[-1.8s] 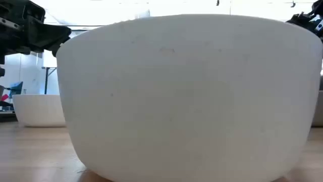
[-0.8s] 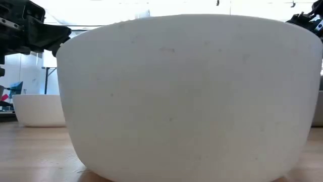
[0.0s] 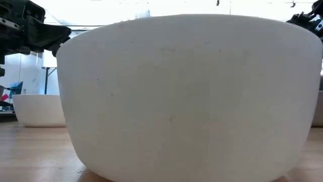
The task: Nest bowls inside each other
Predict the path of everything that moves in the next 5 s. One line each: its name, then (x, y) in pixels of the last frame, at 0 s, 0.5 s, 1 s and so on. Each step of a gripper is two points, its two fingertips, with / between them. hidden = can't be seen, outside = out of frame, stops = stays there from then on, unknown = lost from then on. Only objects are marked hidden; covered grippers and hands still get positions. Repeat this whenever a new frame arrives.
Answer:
left gripper: (71, 31)/(70, 38) (71, 31)/(70, 38) (71, 20)/(68, 37) (70, 9)/(67, 37) outside outside outside outside outside (96, 1)/(77, 6) (95, 8)/(77, 10)
right gripper: (267, 43)/(270, 48) (263, 38)/(267, 44) (259, 27)/(290, 31) (255, 16)/(312, 18) outside outside outside outside outside (233, 23)/(259, 8) (222, 44)/(246, 37)

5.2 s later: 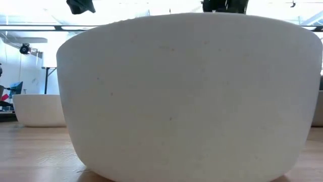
white bowl: hidden hidden hidden hidden hidden hidden hidden hidden hidden (165, 11) (165, 41)
left gripper: (94, 12)/(77, 14) (93, 15)/(75, 16) (91, 18)/(73, 18) (92, 19)/(74, 19) (93, 18)/(74, 19) (93, 18)/(73, 19) (93, 18)/(73, 19) (92, 19)/(73, 19) (88, 16)/(72, 16) (84, 13)/(70, 14) (82, 11)/(69, 12)
right gripper: (215, 58)/(237, 56) (210, 82)/(229, 81) (206, 101)/(223, 101) (205, 110)/(218, 110) (207, 111)/(213, 111) (207, 110)/(211, 110) (204, 78)/(208, 78) (204, 53)/(208, 53) (196, 38)/(200, 39) (188, 24)/(192, 25) (186, 47)/(190, 48)

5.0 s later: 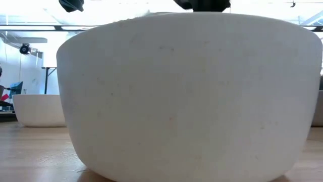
left gripper: (82, 11)/(69, 12) (79, 30)/(81, 21) (82, 26)/(71, 23) (81, 23)/(67, 21) stops
right gripper: (186, 51)/(190, 52) (189, 70)/(193, 71) (191, 84)/(195, 85) (187, 84)/(191, 85) (187, 89)/(191, 90) (187, 96)/(191, 97) (187, 99)/(191, 100) (185, 97)/(195, 98) (181, 88)/(200, 89) (179, 83)/(202, 84) (183, 83)/(205, 84)

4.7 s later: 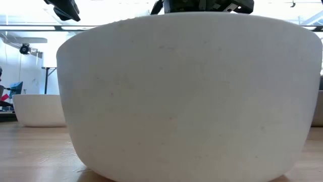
left gripper: (79, 21)/(65, 20) (79, 21)/(65, 20) (80, 21)/(65, 21) (80, 21)/(66, 21) (81, 24)/(68, 23) (83, 28)/(71, 25) (85, 44)/(76, 38) (87, 68)/(83, 58) (75, 94)/(90, 89) (71, 104)/(89, 102) (74, 107)/(85, 107)
right gripper: (179, 83)/(202, 84) (184, 83)/(206, 83) (189, 82)/(210, 82) (194, 81)/(215, 81) (192, 65)/(212, 64) (190, 49)/(210, 47) (206, 31)/(239, 33) (233, 12)/(288, 20) (234, 1)/(245, 0) (237, 5)/(236, 0) (237, 7)/(235, 0)

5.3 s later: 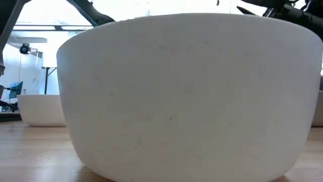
white bowl: (51, 110) (90, 83) (159, 1) (192, 13) (209, 40) hidden hidden hidden hidden hidden hidden
left gripper: (79, 106)/(84, 107) (110, 71)/(114, 73) (143, 5)/(146, 7) (167, 30)/(171, 31) (190, 62)/(194, 63) (193, 83)/(197, 84) (194, 94)/(198, 95) (194, 94)/(201, 95) (191, 93)/(206, 94) (180, 85)/(200, 86) (139, 74)/(158, 74)
right gripper: (237, 7)/(235, 0) (237, 7)/(235, 0) (237, 7)/(235, 0) (237, 8)/(239, 0) (234, 11)/(249, 6) (234, 13)/(281, 11) (236, 13)/(293, 7) (236, 14)/(293, 7) (236, 14)/(294, 8) (236, 14)/(294, 8) (246, 41)/(286, 39)

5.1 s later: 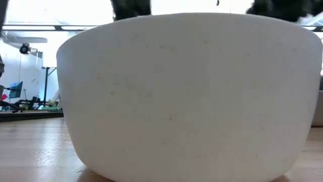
white bowl: (311, 108) (311, 108) (311, 108) hidden (186, 20) hidden hidden hidden hidden hidden hidden
left gripper: (124, 71)/(141, 70) (96, 56)/(84, 54) (95, 50)/(80, 48) (93, 50)/(79, 47) (89, 49)/(74, 46) (85, 46)/(67, 44) (87, 46)/(69, 44) stops
right gripper: (250, 53)/(283, 53) (275, 98)/(291, 98) (274, 96)/(279, 96) (239, 60)/(244, 61) (190, 35)/(194, 36) (197, 76)/(201, 77) (199, 81)/(205, 82) (195, 79)/(213, 80) (198, 56)/(222, 56) (205, 66)/(228, 66) (222, 73)/(245, 73)

